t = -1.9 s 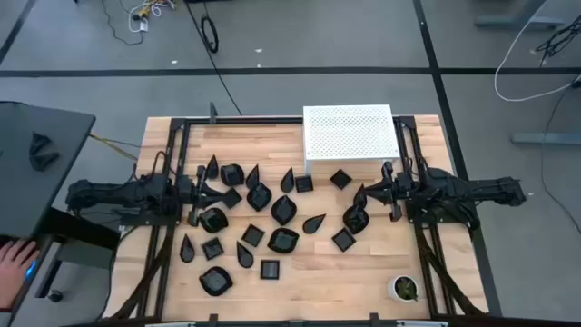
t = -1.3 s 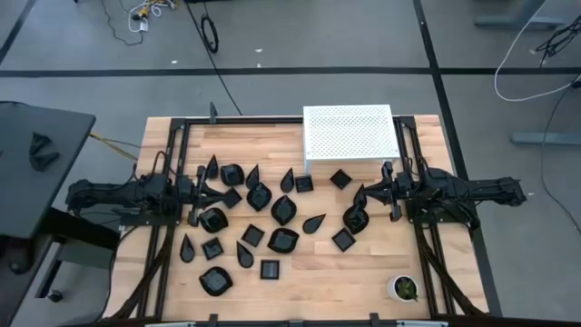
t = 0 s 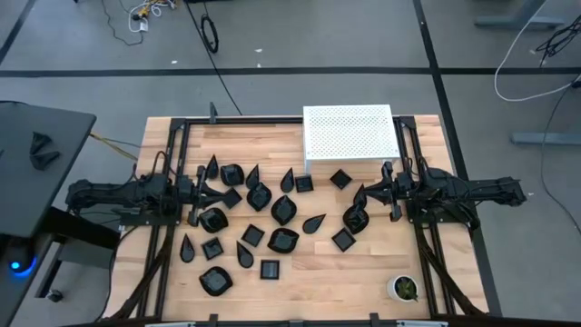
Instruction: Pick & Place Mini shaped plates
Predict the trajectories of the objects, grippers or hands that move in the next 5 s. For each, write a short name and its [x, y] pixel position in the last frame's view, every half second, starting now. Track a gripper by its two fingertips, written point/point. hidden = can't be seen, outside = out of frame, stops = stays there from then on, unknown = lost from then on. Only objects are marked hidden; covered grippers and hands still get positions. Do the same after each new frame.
black leaf-shaped plate: [283, 210] [283, 210] [283, 210] [283, 210] [283, 210] [283, 210] [283, 210] [282, 211] [283, 206] [318, 159] [356, 124]
robot's right gripper: [363, 192]/[362, 190] [363, 192]/[362, 190] [370, 178]/[369, 175] [355, 184]/[355, 182] [314, 200]/[315, 195] [291, 197]/[293, 190] [288, 204]/[290, 198] [287, 204]/[288, 201] [285, 194]/[285, 194] [319, 145]/[319, 145] [367, 114]/[367, 114]

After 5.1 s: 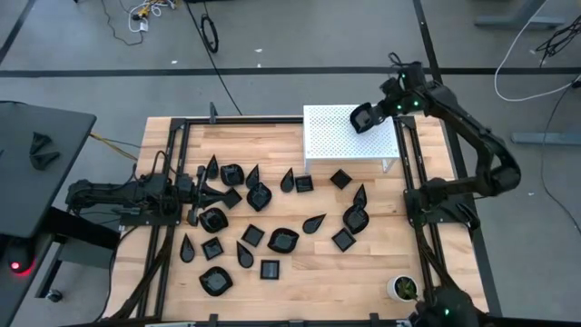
black teardrop plate: [313, 223] [313, 223] [313, 223] [313, 223] [313, 223] [313, 223] [313, 224] [312, 225] [310, 227] [310, 228] [310, 210]
robot's right gripper: [371, 111]/[371, 110] [376, 111]/[377, 111] [375, 111]/[380, 109] [360, 103]/[365, 98] [330, 208]/[328, 200] [326, 226]/[327, 220] [325, 223]/[328, 217] [315, 217]/[318, 212] [313, 219]/[316, 213] [308, 224]/[310, 217] [306, 221]/[306, 221]

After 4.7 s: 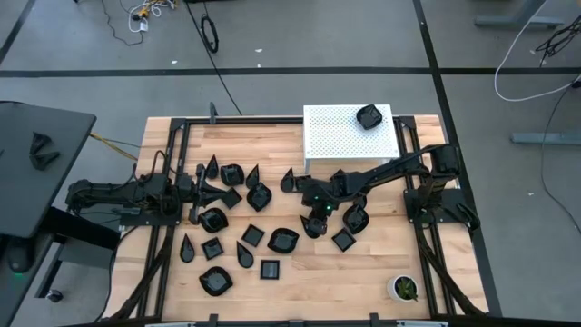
black teardrop plate: [310, 228] [311, 198] [312, 169] [316, 139] [321, 120] stops
robot's right gripper: [308, 224]/[309, 219] [305, 219]/[305, 218] [302, 188]/[302, 188] [320, 121]/[320, 121] [323, 113]/[323, 112] [323, 109]/[324, 109] [325, 106]/[328, 105] [317, 137]/[318, 133] [338, 210]/[337, 206] [339, 232]/[337, 225] [340, 237]/[337, 231]

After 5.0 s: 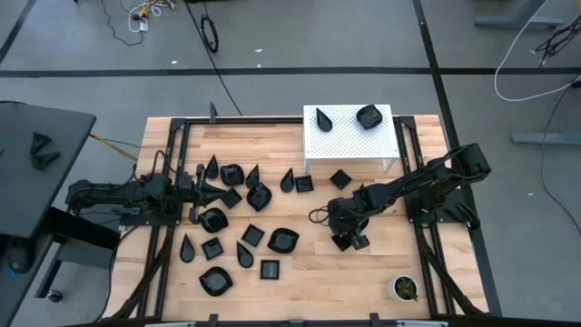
black square plate: [343, 240] [337, 234] [334, 213] [347, 148] [353, 139] stops
robot's right gripper: [340, 237]/[337, 231] [334, 234]/[334, 234] [330, 206]/[329, 206] [350, 137]/[350, 136] [353, 134]/[353, 133] [352, 135]/[352, 131] [351, 134]/[351, 130] [348, 128]/[349, 124] [347, 128]/[347, 127] [347, 128]/[347, 127] [339, 156]/[339, 156]

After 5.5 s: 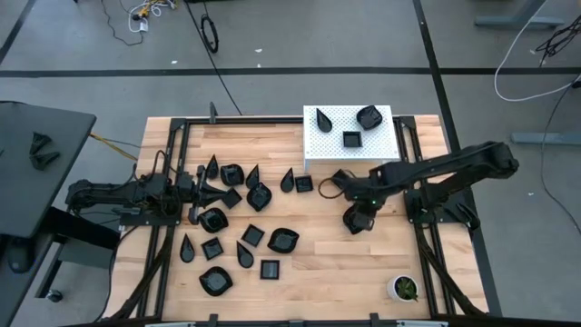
black leaf-shaped plate: [356, 219] [356, 219] [356, 219] [356, 219] [356, 219] [355, 209] [353, 183] [352, 158] [370, 122] [374, 115] [371, 116]
robot's right gripper: [362, 214]/[363, 210] [359, 211]/[364, 206] [360, 209]/[365, 206] [360, 210]/[365, 207] [360, 214]/[364, 211] [359, 213]/[362, 211] [351, 210]/[351, 210] [349, 165]/[349, 165] [384, 111]/[384, 111] [384, 108]/[384, 108] [378, 111]/[378, 111]

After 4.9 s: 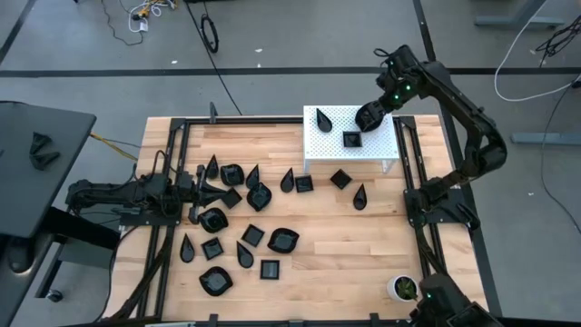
robot's right gripper: [379, 110]/[379, 110] [377, 113]/[379, 112] [374, 113]/[380, 109] [365, 151]/[368, 148] [368, 136]/[369, 136] [371, 129]/[372, 128] [361, 146]/[362, 145] [350, 196]/[349, 194] [344, 194]/[343, 188] [345, 189]/[343, 185] [347, 188]/[345, 184]

